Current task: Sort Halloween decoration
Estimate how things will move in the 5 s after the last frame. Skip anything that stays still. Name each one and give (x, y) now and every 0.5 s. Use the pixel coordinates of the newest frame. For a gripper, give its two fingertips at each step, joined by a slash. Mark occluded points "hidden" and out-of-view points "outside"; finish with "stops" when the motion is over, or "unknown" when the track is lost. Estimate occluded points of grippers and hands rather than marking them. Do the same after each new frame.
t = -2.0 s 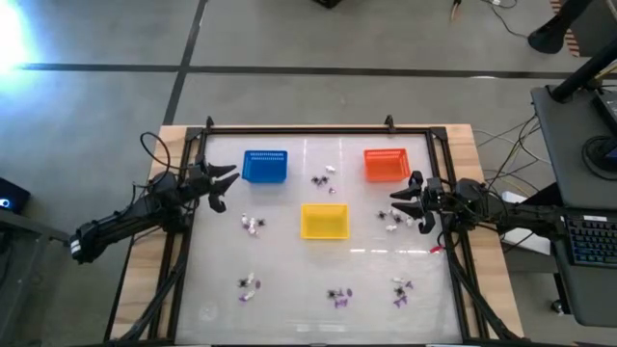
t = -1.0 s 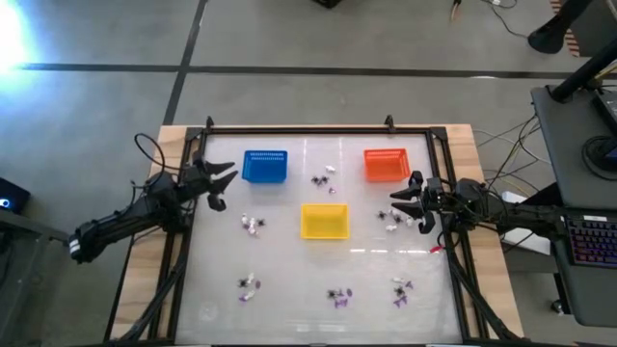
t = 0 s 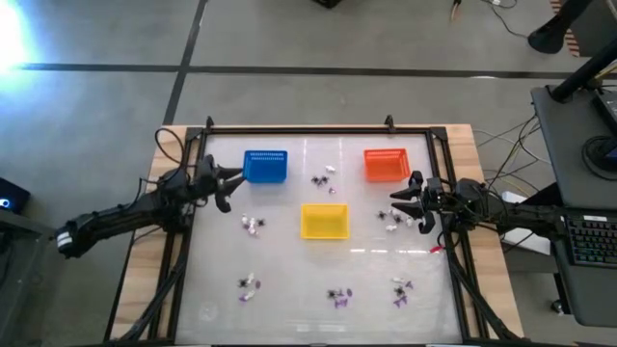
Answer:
robot's left gripper: (245, 170)/(247, 176) (244, 161)/(246, 166) (247, 156)/(249, 159) (253, 150)/(255, 153) (261, 148)/(263, 150) (259, 146)/(261, 148) (261, 156)/(264, 158) (257, 165)/(261, 169) (248, 160)/(251, 166) (239, 164)/(242, 172) (231, 170)/(233, 178)
robot's right gripper: (387, 206)/(386, 199) (387, 206)/(386, 199) (388, 206)/(386, 199) (387, 204)/(387, 197) (387, 205)/(386, 197) (387, 198)/(387, 191) (387, 193)/(387, 187) (380, 177)/(381, 171) (368, 176)/(371, 171) (380, 181)/(387, 176) (400, 206)/(408, 201)

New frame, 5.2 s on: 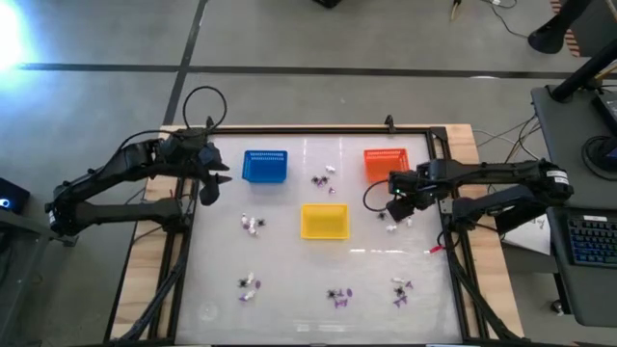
robot's left gripper: (229, 170)/(231, 178) (229, 170)/(231, 178) (229, 170)/(231, 178) (229, 170)/(231, 178) (229, 170)/(231, 178) (229, 170)/(231, 178) (229, 169)/(231, 177) (227, 166)/(230, 174) (229, 165)/(232, 173) (235, 163)/(239, 170) (245, 178)/(247, 185)
robot's right gripper: (405, 212)/(414, 208) (403, 219)/(412, 216) (404, 222)/(414, 220) (408, 221)/(409, 221) (404, 216)/(404, 216) (387, 193)/(387, 193) (394, 168)/(394, 168) (387, 161)/(387, 161) (377, 152)/(377, 152) stops

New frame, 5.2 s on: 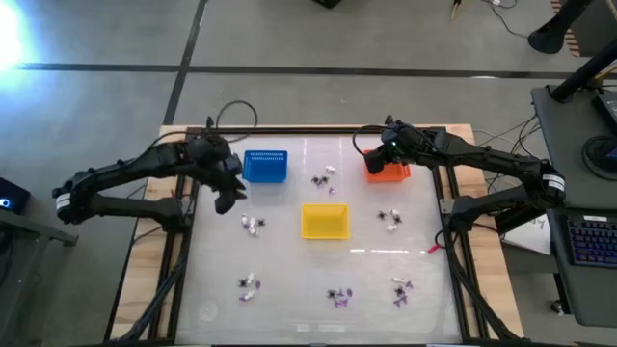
robot's left gripper: (245, 191)/(246, 198) (239, 216)/(239, 223) (238, 220)/(239, 227) (243, 223)/(244, 230) (244, 223)/(245, 230) (244, 225)/(245, 229) (246, 228)/(246, 228) (246, 229)/(246, 229) (254, 197)/(254, 197) (253, 169)/(253, 169) (259, 168)/(259, 168)

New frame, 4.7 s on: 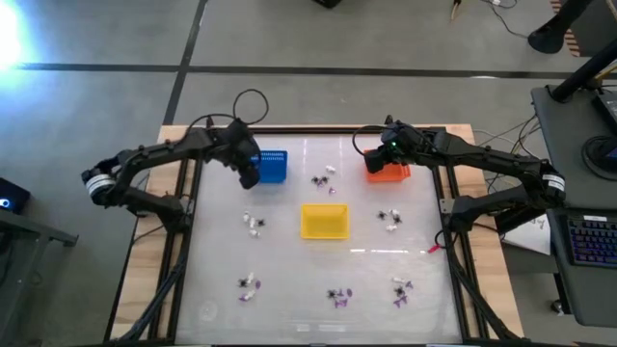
robot's left gripper: (255, 169)/(255, 169) (260, 167)/(260, 168) (254, 168)/(255, 172) (255, 168)/(256, 172) (248, 162)/(249, 166) (245, 161)/(246, 166) (242, 166)/(243, 170) stops
robot's right gripper: (376, 151)/(378, 150) (375, 151)/(379, 150) (369, 161)/(375, 157) (361, 191)/(365, 188) (362, 224)/(365, 219) (373, 221)/(377, 215) (380, 222)/(383, 216) (383, 218)/(387, 212) (381, 217)/(384, 212) stops

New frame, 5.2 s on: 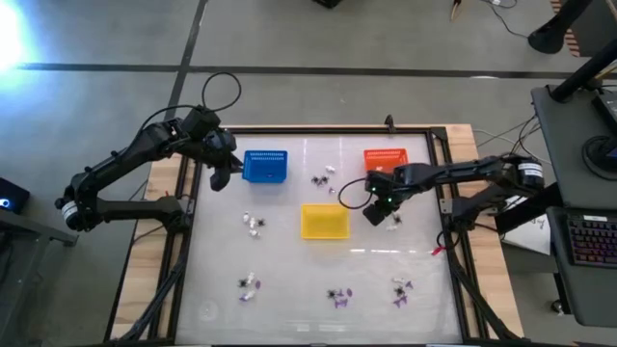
robot's left gripper: (242, 166)/(243, 170) (242, 166)/(243, 170) (242, 165)/(242, 170) (240, 164)/(241, 169) (238, 167)/(239, 171) (238, 167)/(239, 172) (239, 170)/(240, 175) (242, 181)/(243, 187) (246, 204)/(246, 210) (241, 233)/(241, 240) (248, 259)/(247, 266)
robot's right gripper: (379, 212)/(379, 212) (349, 209)/(349, 209) (339, 219)/(339, 219) (333, 215)/(334, 214) (338, 210)/(342, 207) (335, 185)/(339, 182) (339, 172)/(343, 168) (348, 159)/(352, 156) (351, 153)/(356, 149) (355, 165)/(360, 162) (359, 188)/(364, 184)

